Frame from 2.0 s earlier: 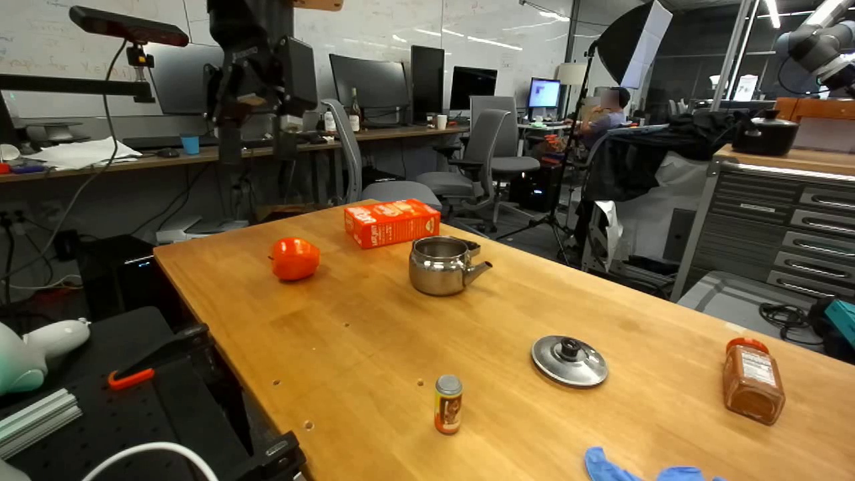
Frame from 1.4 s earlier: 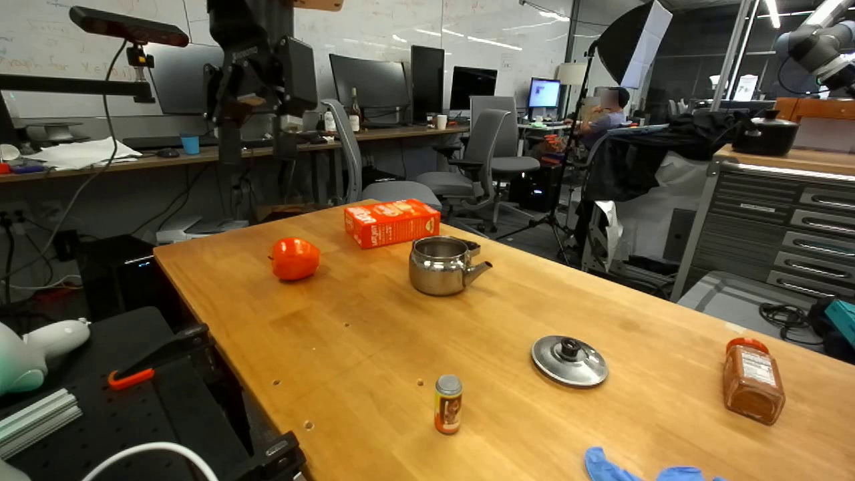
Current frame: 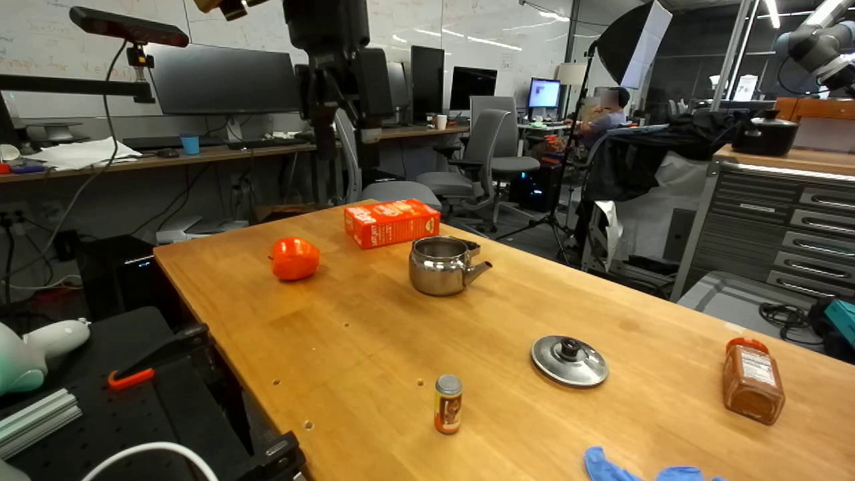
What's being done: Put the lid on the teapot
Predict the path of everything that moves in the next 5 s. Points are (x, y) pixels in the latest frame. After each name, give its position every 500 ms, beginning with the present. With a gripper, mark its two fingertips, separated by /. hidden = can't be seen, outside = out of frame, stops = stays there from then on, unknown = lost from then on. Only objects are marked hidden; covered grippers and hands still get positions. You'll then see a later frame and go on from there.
gripper: (370, 166)/(330, 160) (401, 194)/(361, 182) (425, 216)/(384, 198) (478, 210)/(433, 190) (502, 231)/(457, 210) (526, 246)/(484, 224) (554, 275)/(515, 246) (559, 304)/(525, 272) (573, 316)/(542, 282) (586, 329)/(556, 293) (588, 345)/(559, 308)

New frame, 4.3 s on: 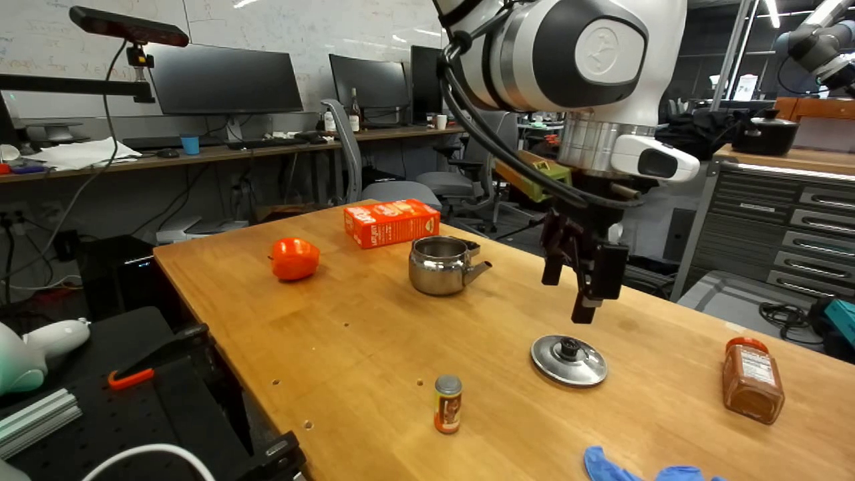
round metal lid with black knob: (569, 359) (569, 359) (569, 359) (569, 359) (570, 360) (567, 354) (561, 339) (538, 312) (513, 283) (488, 256) (475, 245)
gripper: (580, 322)/(550, 287) (588, 337)/(559, 300) (590, 352)/(562, 315) (588, 366)/(560, 328) (581, 367)/(563, 342) (574, 355)/(566, 344) (567, 337)/(558, 326) (554, 306)/(545, 297) (518, 270)/(509, 263) (495, 252)/(485, 246) (482, 243)/(472, 238)

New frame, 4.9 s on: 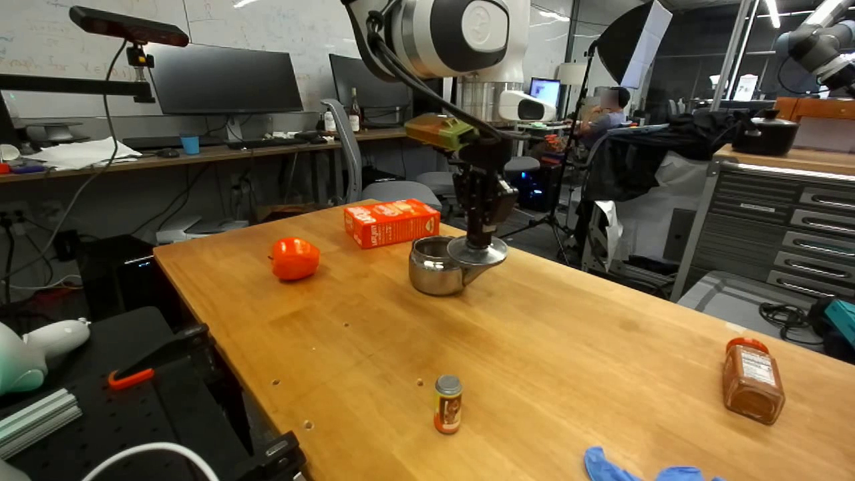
round metal lid with black knob: (477, 250) (468, 232) (451, 223) (433, 229) (421, 240) (418, 237) (423, 227) (434, 224) (440, 234) (440, 245) (438, 248)
gripper: (484, 246)/(475, 240) (477, 229)/(467, 224) (457, 217)/(447, 212) (440, 223)/(430, 219) (422, 239)/(413, 235) (423, 231)/(414, 227) (426, 223)/(418, 219) (441, 216)/(433, 211) (445, 234)/(438, 228) (446, 240)/(438, 235) (445, 246)/(437, 242)

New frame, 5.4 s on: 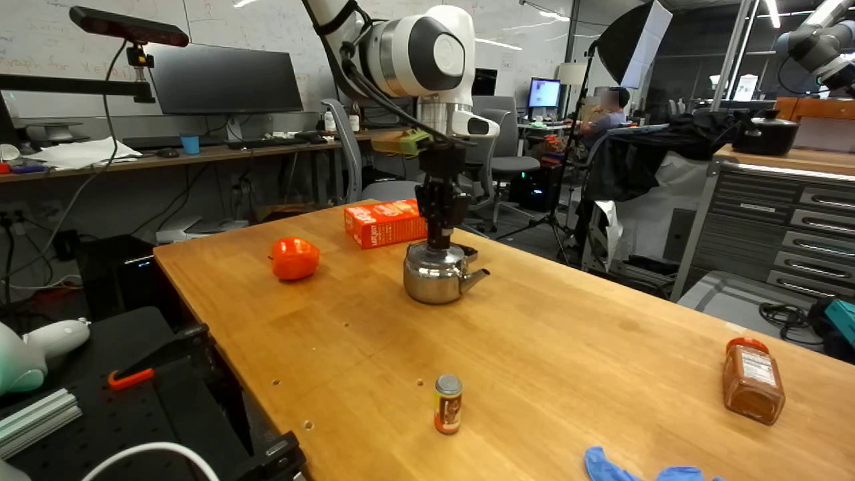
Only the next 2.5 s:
gripper: (444, 249)/(434, 244) (448, 235)/(421, 226) (437, 204)/(400, 196) (409, 192)/(365, 178) (373, 200)/(330, 182) (361, 204)/(317, 185)

